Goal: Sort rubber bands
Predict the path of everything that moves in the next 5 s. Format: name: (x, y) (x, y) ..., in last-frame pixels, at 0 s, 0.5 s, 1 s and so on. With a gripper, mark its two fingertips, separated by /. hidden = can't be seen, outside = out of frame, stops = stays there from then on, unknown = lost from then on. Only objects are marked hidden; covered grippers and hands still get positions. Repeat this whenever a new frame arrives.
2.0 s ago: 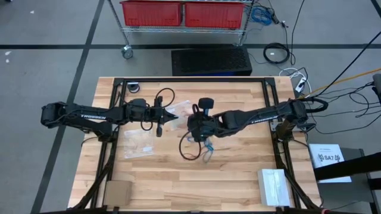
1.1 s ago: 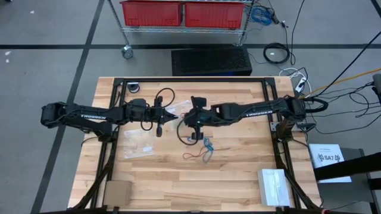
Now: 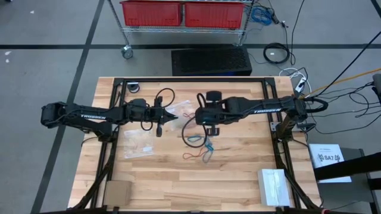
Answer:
robot's right gripper: (206, 115)/(206, 110) (201, 111)/(201, 111) (193, 121)/(193, 121) (191, 123)/(191, 123) (192, 115)/(192, 115) (191, 118)/(191, 118) (189, 121)/(189, 121) (190, 120)/(190, 120) (200, 121)/(200, 114) (208, 123)/(209, 118) (203, 122)/(204, 118)

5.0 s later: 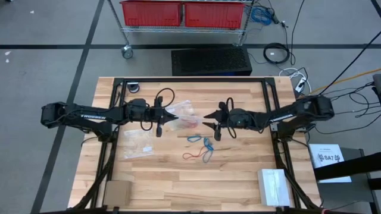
red rubber band: (194, 154) (194, 154) (194, 154) (194, 154) (194, 154) (194, 154) (193, 154) (188, 151) (192, 127) (196, 116) (197, 114)
robot's right gripper: (203, 122)/(204, 118) (198, 120)/(198, 120) (199, 121)/(199, 121) (206, 129)/(207, 124) (202, 159)/(202, 152) (197, 158)/(196, 152) (197, 155)/(196, 155) (189, 148)/(189, 148) (196, 125)/(196, 125) (201, 112)/(201, 112) (202, 108)/(202, 108)

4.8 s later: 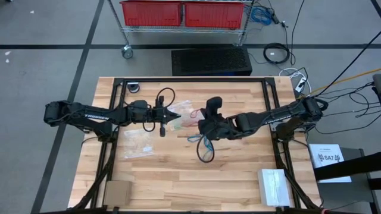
robot's right gripper: (202, 109)/(202, 109) (202, 108)/(202, 108) (197, 113)/(197, 113) (190, 118)/(190, 118) (190, 119)/(190, 114) (202, 117)/(202, 110) (210, 120)/(211, 113) (205, 116)/(206, 110) (206, 120)/(208, 113) (207, 117)/(208, 115) (210, 113)/(210, 113)

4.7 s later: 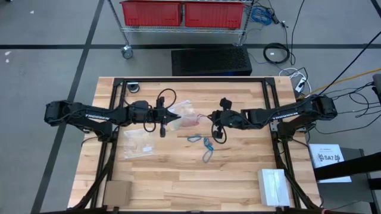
clear plastic bag: (184, 114) (184, 114) (184, 114) (183, 114) (184, 114) (185, 112) (186, 106) (185, 104) (185, 103) (190, 107) (195, 111)
red rubber band: (189, 123) (189, 123) (189, 123) (189, 123) (189, 123) (188, 121) (187, 108) (185, 106) (183, 104) (186, 107) (189, 108)
red rubber band: (201, 118) (197, 118) (193, 118) (189, 119) (189, 121) (189, 120) (187, 108) (185, 106) (184, 104) (186, 107) (190, 108)
robot's left gripper: (181, 117)/(181, 117) (181, 117)/(181, 117) (181, 117)/(181, 117) (181, 117)/(181, 117) (181, 117)/(181, 117) (179, 110)/(179, 110) (185, 104)/(185, 104) (199, 110)/(199, 110) (192, 95)/(192, 95) (193, 101)/(193, 101) (200, 117)/(200, 121)
robot's right gripper: (208, 117)/(208, 116) (209, 111)/(209, 110) (200, 114)/(200, 114) (190, 117)/(190, 116) (198, 119)/(199, 111) (224, 112)/(224, 111) (230, 105)/(230, 105) (226, 112)/(227, 111) (225, 112)/(227, 110) (225, 111)/(226, 110) (222, 119)/(223, 117)

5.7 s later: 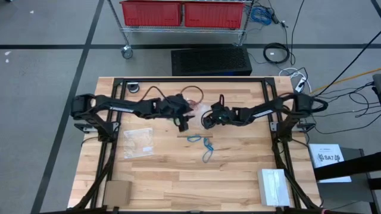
clear plastic bag: (196, 111) (191, 106) (197, 109) (198, 117) (196, 122) stops
red rubber band: (190, 105) (186, 102) (191, 107) (194, 118) (194, 124) (192, 125) (191, 124) (192, 124) (194, 125) stops
red rubber band: (191, 106) (186, 103) (192, 108) (194, 118) (195, 124) (193, 125) (192, 124) (192, 124) (194, 125) stops
robot's left gripper: (192, 110)/(194, 116) (189, 104)/(191, 110) (184, 97)/(186, 102) (187, 110)/(187, 116) (188, 110)/(189, 116) (190, 113)/(190, 119) (192, 112)/(192, 118) (192, 112)/(193, 117) (193, 114)/(193, 114) (193, 119)/(193, 119) (193, 119)/(193, 119)
robot's right gripper: (204, 118)/(209, 115) (198, 111)/(200, 110) (208, 107)/(208, 107) (207, 117)/(207, 117) (207, 115)/(207, 115) (205, 116)/(205, 116) (204, 116)/(204, 116) (204, 116)/(204, 116) (204, 116)/(204, 116) (197, 120)/(199, 115) (193, 120)/(194, 115)

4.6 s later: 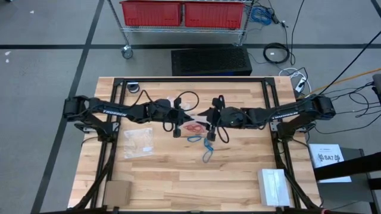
clear plastic bag: (195, 124) (195, 124) (196, 124) (197, 123) (198, 123) (197, 122) (196, 118) (195, 115) (193, 116) (198, 113) (204, 110)
red rubber band: (194, 128) (193, 128) (194, 127) (197, 126) (197, 126) (196, 126) (194, 123) (195, 121) (194, 121) (199, 118) (204, 115)
red rubber band: (195, 128) (194, 128) (195, 127) (197, 126) (198, 126) (197, 126) (195, 122) (195, 121) (195, 121) (199, 118) (205, 114)
robot's left gripper: (193, 119)/(193, 119) (194, 119)/(194, 119) (194, 119)/(194, 119) (194, 119)/(194, 119) (194, 118)/(194, 118) (194, 118)/(194, 118) (193, 113)/(193, 113) (189, 105)/(191, 108) (180, 102)/(181, 107) (160, 111)/(161, 112) (150, 125)/(150, 125)
robot's right gripper: (196, 121)/(198, 115) (193, 119)/(194, 114) (194, 117)/(194, 116) (200, 118)/(200, 117) (210, 120)/(210, 119) (216, 120)/(216, 120) (218, 116)/(219, 115) (214, 114)/(217, 108) (204, 111)/(204, 111) (206, 113)/(206, 113) (223, 100)/(223, 100)

